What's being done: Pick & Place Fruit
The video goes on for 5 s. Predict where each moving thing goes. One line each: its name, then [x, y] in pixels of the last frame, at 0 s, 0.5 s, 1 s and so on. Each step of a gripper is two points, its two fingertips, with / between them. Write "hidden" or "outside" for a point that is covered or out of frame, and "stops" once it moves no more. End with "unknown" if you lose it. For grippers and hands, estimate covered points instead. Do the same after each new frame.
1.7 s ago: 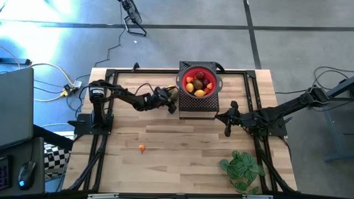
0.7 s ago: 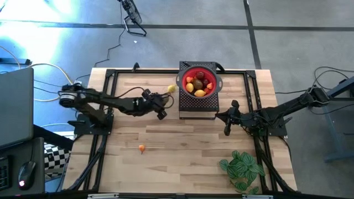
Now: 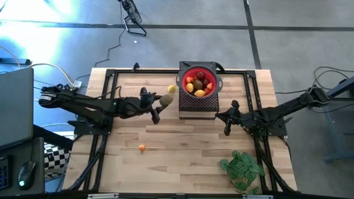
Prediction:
brown kiwi: [166, 99] [169, 97] [171, 94] [176, 89] [184, 85] [192, 77] [199, 74] [204, 76] [209, 78] stops
robot's left gripper: [164, 97]/[168, 105] [168, 94]/[171, 102] [170, 93]/[173, 101] [174, 89]/[177, 96] [181, 84]/[186, 91] [191, 77]/[196, 83] [195, 70]/[201, 76] [200, 74]/[206, 80] [207, 77]/[212, 83] [204, 77]/[209, 83] [203, 77]/[209, 83]

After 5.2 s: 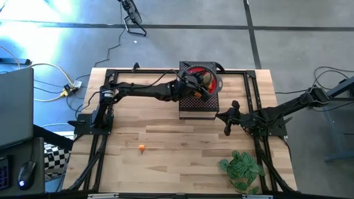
robot's left gripper: [203, 77]/[209, 83] [204, 77]/[210, 83] [205, 78]/[210, 84] [204, 76]/[212, 85] [201, 67]/[209, 76] [199, 67]/[206, 77] [199, 69]/[206, 78] [199, 69]/[206, 79] [198, 71]/[205, 81] [194, 75]/[200, 85] [200, 87]/[202, 99]

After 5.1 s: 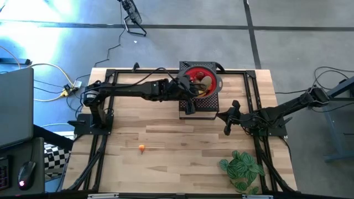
robot's left gripper: [200, 88]/[202, 100] [192, 94]/[194, 105] [172, 92]/[175, 103] [157, 91]/[161, 101] [146, 92]/[150, 102] stops

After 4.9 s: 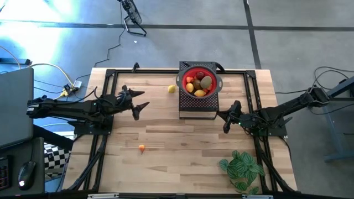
robot's left gripper: [145, 92]/[149, 102] [146, 94]/[150, 103] [148, 95]/[153, 103] [148, 96]/[154, 103] [152, 95]/[158, 102] [155, 96]/[161, 104] [157, 97]/[163, 104] [164, 95]/[170, 102] [165, 93]/[171, 100] [166, 90]/[170, 96] [169, 87]/[173, 93]

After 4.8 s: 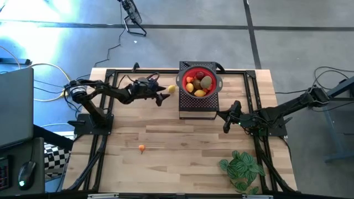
robot's left gripper: [166, 89]/[170, 95] [168, 84]/[173, 91] [167, 82]/[172, 89] [165, 80]/[171, 87] [166, 83]/[172, 89] [169, 83]/[175, 90] stops

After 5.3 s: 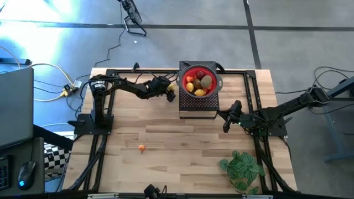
yellow lemon: [170, 88] [170, 87] [170, 87] [169, 86] [169, 85] [168, 83] [166, 77] [167, 72] [176, 74] [188, 72] [192, 72]
robot's left gripper: [167, 84]/[174, 90] [169, 85]/[173, 89] [168, 85]/[173, 89] [166, 84]/[171, 88] [166, 84]/[171, 88] [168, 82]/[172, 86] [161, 71]/[166, 76] [168, 69]/[171, 75] [177, 71]/[179, 78] [189, 69]/[191, 76] [193, 72]/[195, 78]

